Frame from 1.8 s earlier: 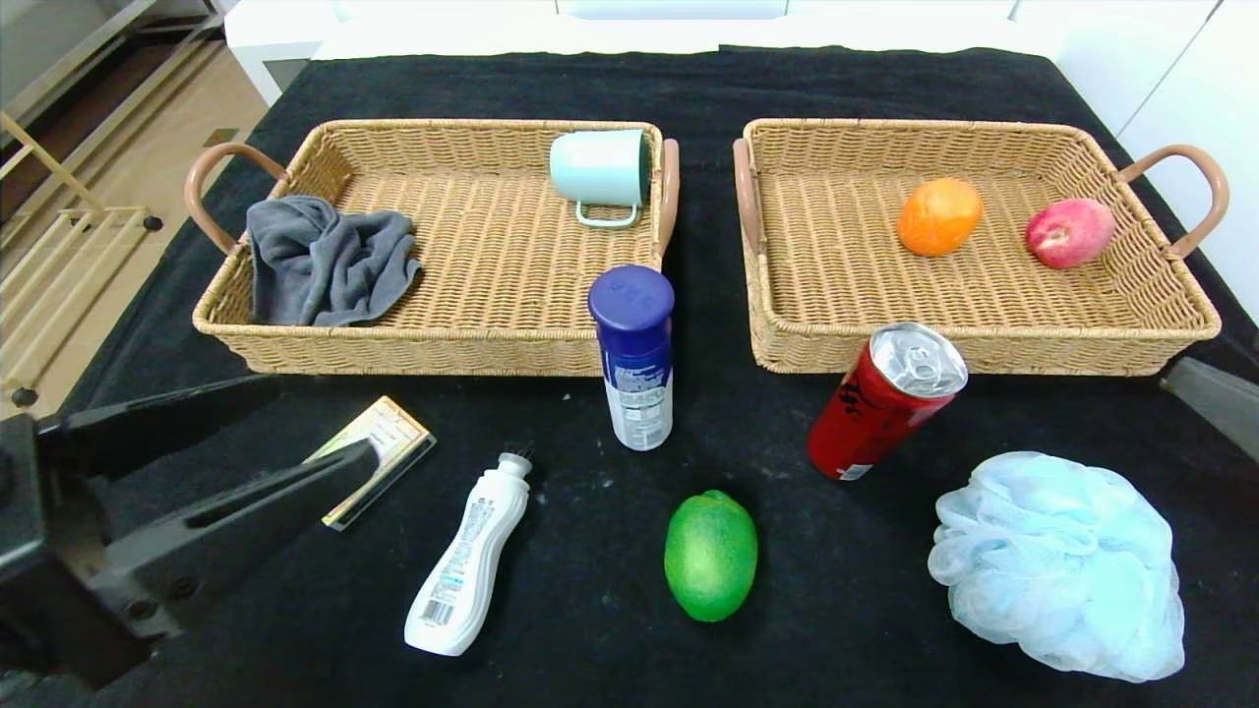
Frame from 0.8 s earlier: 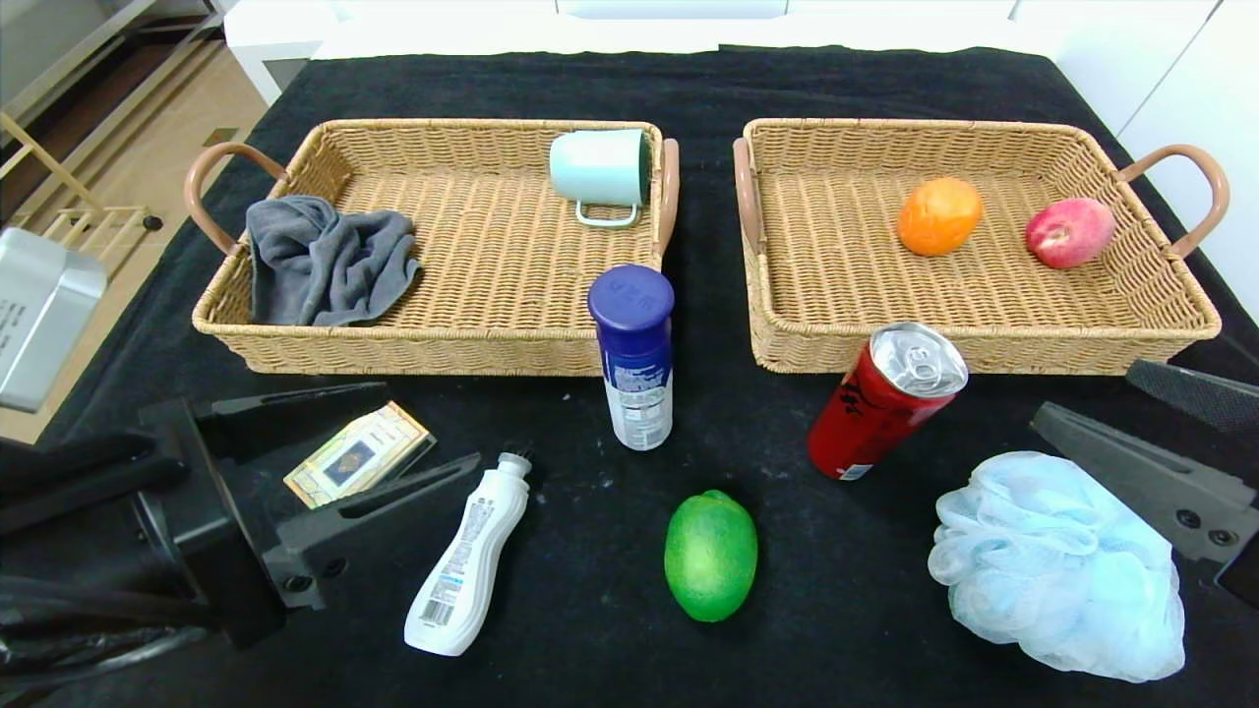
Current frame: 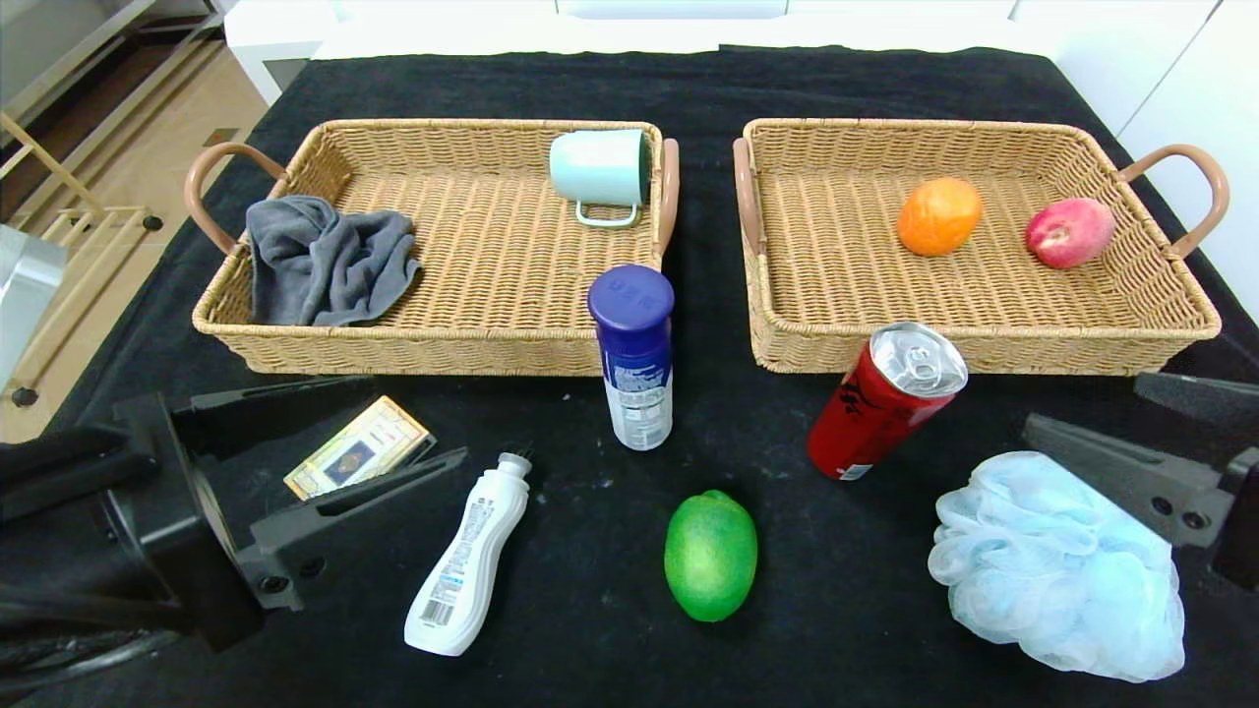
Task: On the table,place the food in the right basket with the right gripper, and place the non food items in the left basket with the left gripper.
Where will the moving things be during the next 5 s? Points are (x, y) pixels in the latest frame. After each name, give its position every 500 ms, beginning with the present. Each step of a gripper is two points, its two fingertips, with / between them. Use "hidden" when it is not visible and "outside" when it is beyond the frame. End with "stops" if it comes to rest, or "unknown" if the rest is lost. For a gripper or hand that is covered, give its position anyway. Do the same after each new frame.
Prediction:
red soda can: (885, 401) (885, 401) (885, 401) (885, 401) (885, 401) (882, 401) (873, 406) (871, 409) (900, 391) (950, 306) (985, 210)
robot's left gripper: (380, 389)/(468, 465) (386, 395)/(473, 473) (387, 398)/(475, 477) (389, 403)/(476, 483) (386, 398)/(473, 482) (384, 399)/(470, 484) (387, 405)/(474, 493) (391, 410)/(477, 498) stops
robot's right gripper: (1035, 435)/(1135, 389) (964, 576)/(1042, 486) (900, 525)/(992, 448) (853, 480)/(951, 417) (828, 450)/(929, 396) (812, 443)/(913, 393) (837, 441)/(894, 412) (840, 444)/(895, 415) (864, 428)/(919, 399) (908, 348)/(968, 323) (961, 219)/(1026, 207)

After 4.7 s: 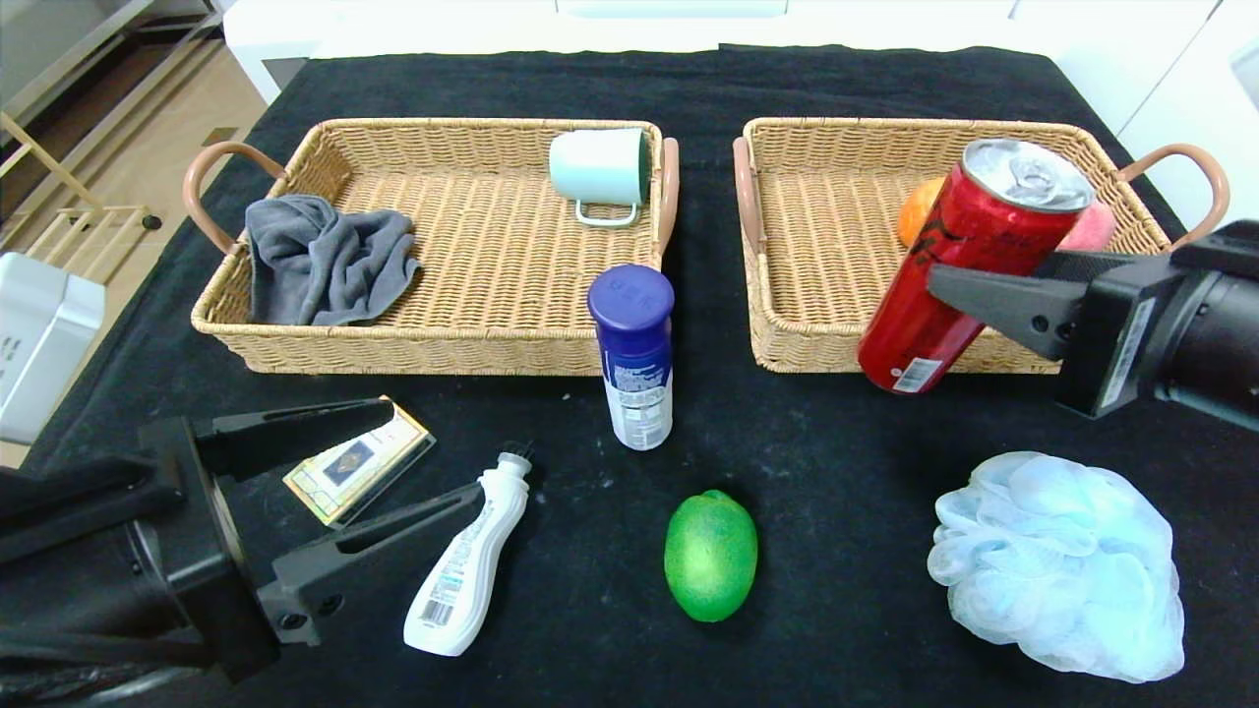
red soda can: (974, 262) (991, 169) (958, 144) (926, 160) (895, 177) (890, 192) stops
robot's left gripper: (396, 412)/(483, 499) (400, 415)/(486, 503) (401, 413)/(488, 500) (394, 407)/(482, 496) (393, 405)/(481, 496) (393, 407)/(481, 499) (393, 410)/(481, 502) (384, 402)/(472, 501) (381, 400)/(470, 499) (376, 389)/(466, 487) (368, 362)/(460, 461)
robot's right gripper: (934, 291)/(996, 272) (960, 177)/(1025, 170) (925, 147)/(985, 144) (879, 145)/(933, 144) (866, 173)/(917, 172) (859, 178)/(919, 176) (854, 175)/(938, 172) (874, 280)/(971, 261) (852, 430)/(948, 367) (714, 475)/(810, 393) (623, 471)/(728, 392)

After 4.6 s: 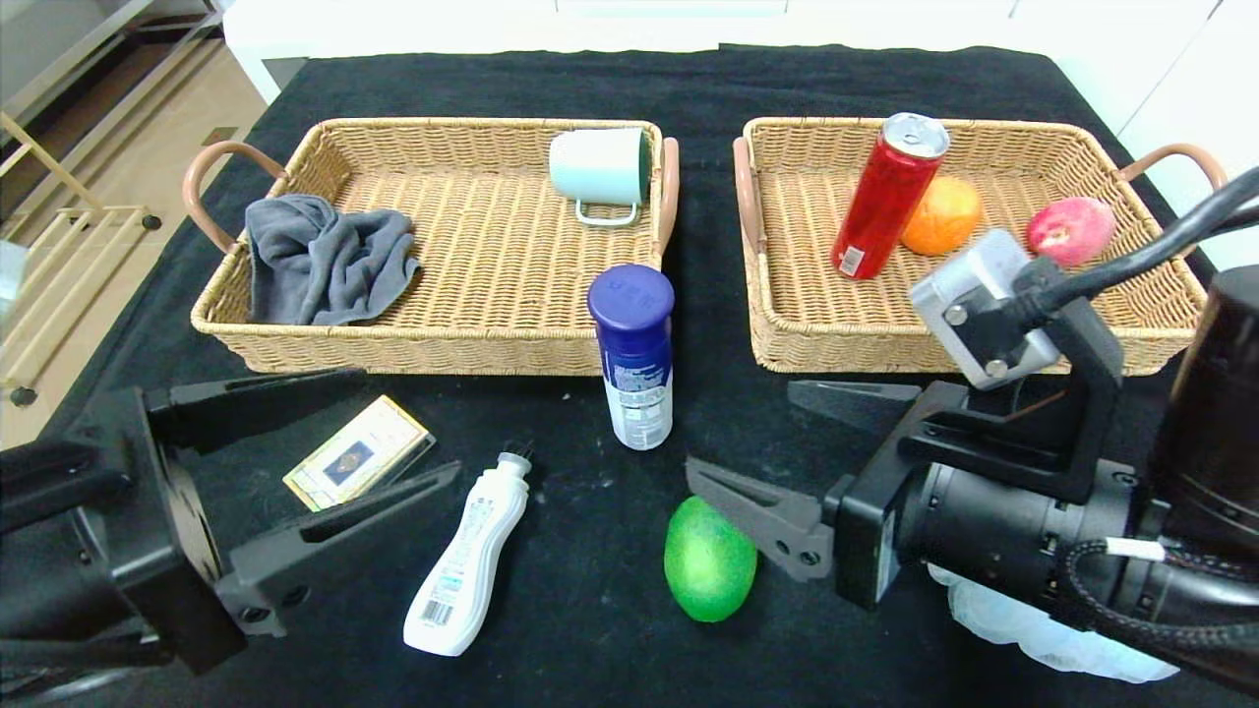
blue-capped bottle: (635, 356) (635, 356) (635, 356) (635, 356) (635, 356) (638, 355) (645, 351) (647, 350) (667, 338) (739, 279) (806, 226)
robot's left gripper: (373, 383)/(462, 481) (368, 361)/(459, 461) (363, 356)/(455, 456) (350, 345)/(442, 444) (347, 344)/(439, 444) (349, 345)/(441, 444) (352, 349)/(444, 448) (352, 350)/(444, 448) (354, 351)/(446, 449) (361, 357)/(452, 456) (363, 359)/(454, 461)
robot's right gripper: (692, 487)/(789, 402) (611, 456)/(717, 380) (583, 399)/(694, 338) (561, 387)/(673, 331) (558, 370)/(669, 321) (567, 358)/(656, 319) (591, 352)/(642, 329) (592, 358)/(643, 335) (600, 337)/(654, 314) (670, 267)/(725, 251) (750, 183)/(806, 173)

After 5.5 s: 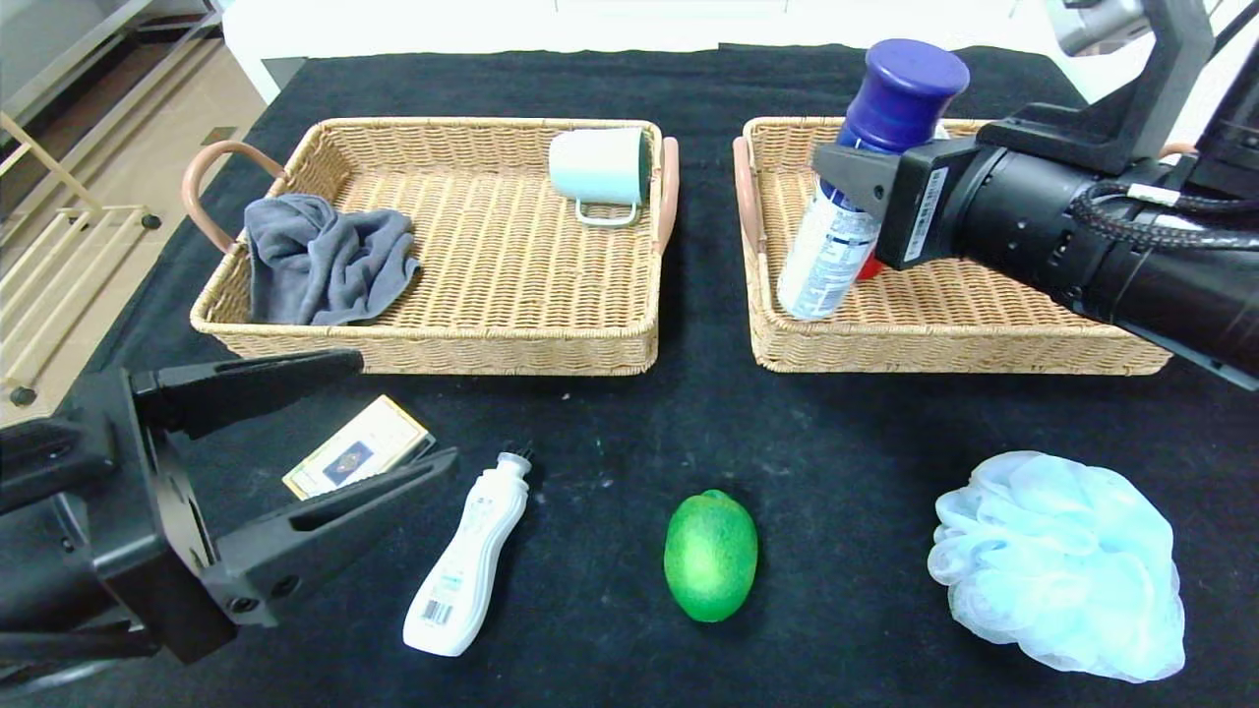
blue-capped bottle: (868, 177) (873, 155) (863, 161) (853, 169) (842, 177) (835, 196) (828, 214) stops
robot's right gripper: (810, 156)/(863, 147) (818, 137)/(871, 127) (811, 140)/(861, 131) (791, 147)/(840, 138) (797, 159)/(845, 149) (795, 178)/(850, 166) (783, 188)/(866, 170) (791, 270)/(887, 237) (786, 438)/(896, 381) (700, 508)/(829, 453) (647, 535)/(778, 491)

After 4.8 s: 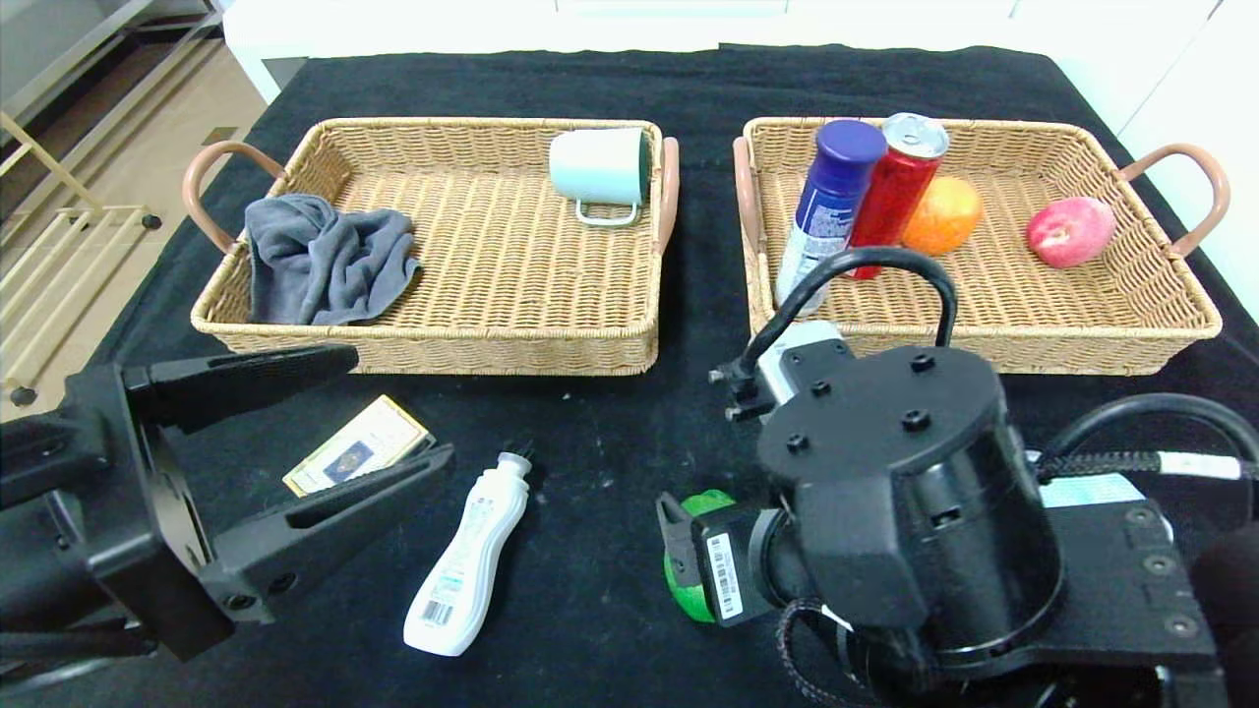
green lime: (710, 557) hidden hidden hidden hidden hidden hidden (862, 444) (982, 363) (1080, 309) (1101, 261)
robot's right gripper: (661, 517)/(792, 473) (638, 555)/(766, 511) (641, 571)/(762, 527) (639, 573)/(760, 533) (659, 569)/(740, 541) (660, 572)/(740, 544) (677, 570)/(760, 538) (787, 462)/(874, 443) (905, 366)/(994, 356) (1007, 315)/(1098, 311) (1057, 265)/(1145, 266)

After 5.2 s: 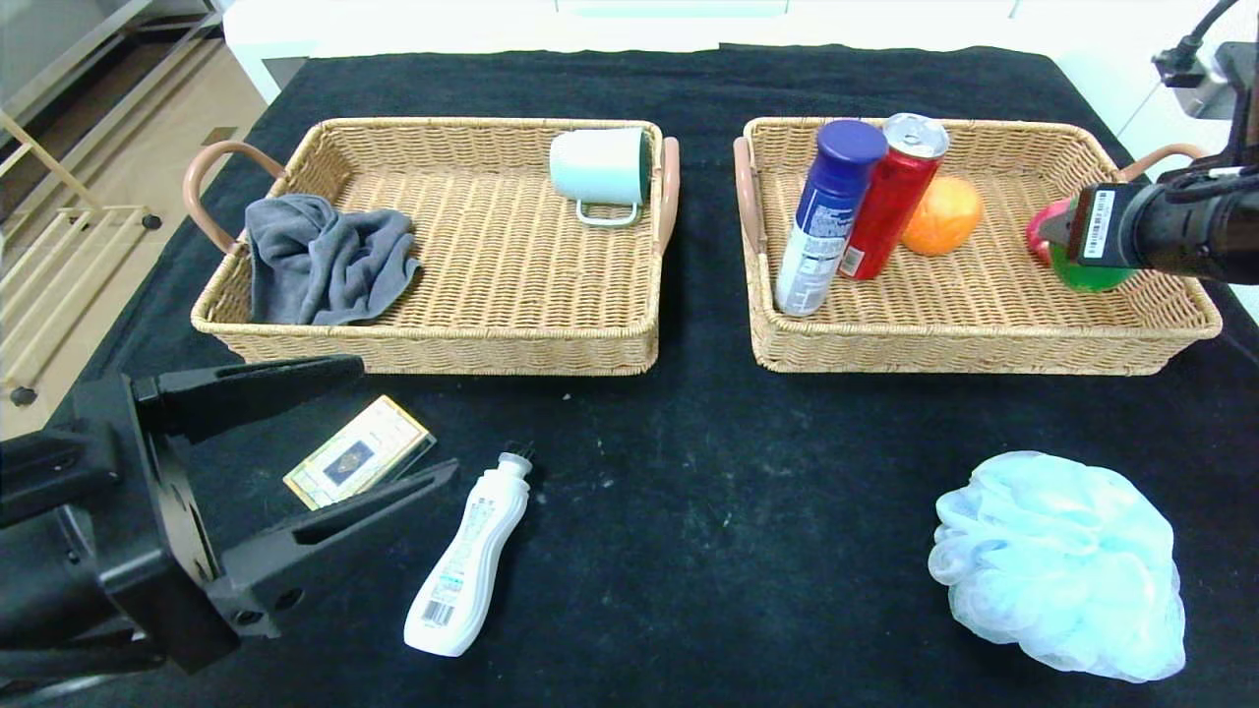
green lime: (1096, 242) (1062, 243) (1037, 244) (1033, 251) (1040, 263) stops
light blue bath pouf: (1060, 564) (1060, 564) (1060, 564) (1060, 564) (1060, 564) (1060, 564) (1060, 564) (1058, 565) (1051, 578) (1045, 586) (1045, 588)
robot's right gripper: (1045, 239)/(1129, 243) (1010, 235)/(1086, 240) (999, 236)/(1087, 240) (985, 239)/(1089, 243) (1002, 269)/(1124, 266) (1040, 350)/(1187, 336) (1025, 456)/(1177, 456) (983, 530)/(1128, 535) (945, 559)/(1078, 565) (966, 572)/(1038, 575) (971, 575)/(1032, 577)

